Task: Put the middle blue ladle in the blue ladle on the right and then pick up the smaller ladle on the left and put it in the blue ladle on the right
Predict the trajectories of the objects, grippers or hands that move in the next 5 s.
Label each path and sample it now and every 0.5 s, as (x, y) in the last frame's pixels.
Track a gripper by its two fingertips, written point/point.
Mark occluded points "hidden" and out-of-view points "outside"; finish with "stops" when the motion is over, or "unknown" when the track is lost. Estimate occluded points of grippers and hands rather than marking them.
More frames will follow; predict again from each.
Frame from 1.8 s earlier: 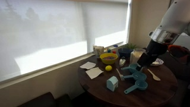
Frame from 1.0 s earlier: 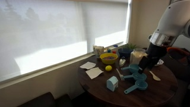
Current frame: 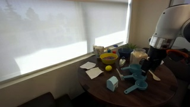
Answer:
medium blue ladle: (136, 76) (136, 76) (136, 76) (136, 76) (136, 76) (135, 71) (136, 65) (135, 62) (134, 62) (133, 64) (133, 67)
gripper: (152, 71)/(143, 75) (152, 72)/(144, 76) (150, 73)/(142, 76) (147, 76)/(141, 77) (143, 76)/(143, 76) (143, 72)/(142, 72) (143, 64)/(143, 64) (145, 63)/(144, 63) (140, 63)/(139, 63) (138, 67)/(138, 67) (138, 68)/(138, 68)

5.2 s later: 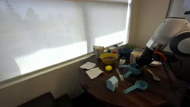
medium blue ladle: (132, 67) (135, 68) (136, 67) stops
small blue ladle: (137, 86) (137, 86) (137, 86) (137, 86) (137, 86) (137, 86) (137, 86) (137, 86) (137, 84) (137, 76) (140, 68)
gripper: (139, 68)/(137, 68) (141, 67)/(134, 66) (143, 66)/(133, 65) (142, 62)/(133, 61) (141, 64)/(133, 63) (145, 73)/(137, 74) (147, 77)/(140, 81) (146, 81)/(141, 84) (143, 82)/(142, 82) (142, 76)/(142, 76) (148, 66)/(147, 66)

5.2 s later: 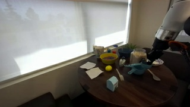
small blue ladle: (142, 65) (140, 66) (138, 66) (136, 67) stops
gripper: (149, 64)/(149, 64) (148, 64)/(148, 64) (145, 64)/(144, 64) (144, 65)/(142, 65) (145, 62)/(139, 62) (146, 57)/(138, 57) (145, 57)/(138, 58) (137, 57)/(134, 61) (132, 61)/(132, 65) (131, 63)/(131, 68) (129, 65)/(131, 71)

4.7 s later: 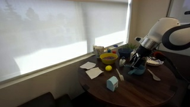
gripper: (130, 64)/(131, 69) (129, 66)/(131, 72) (128, 66)/(130, 72) (127, 66)/(130, 72) (127, 66)/(131, 72) (128, 67)/(134, 74) (129, 68)/(134, 74) (129, 67)/(135, 73) (131, 63)/(137, 70) (139, 58)/(142, 61) (146, 55)/(144, 56)

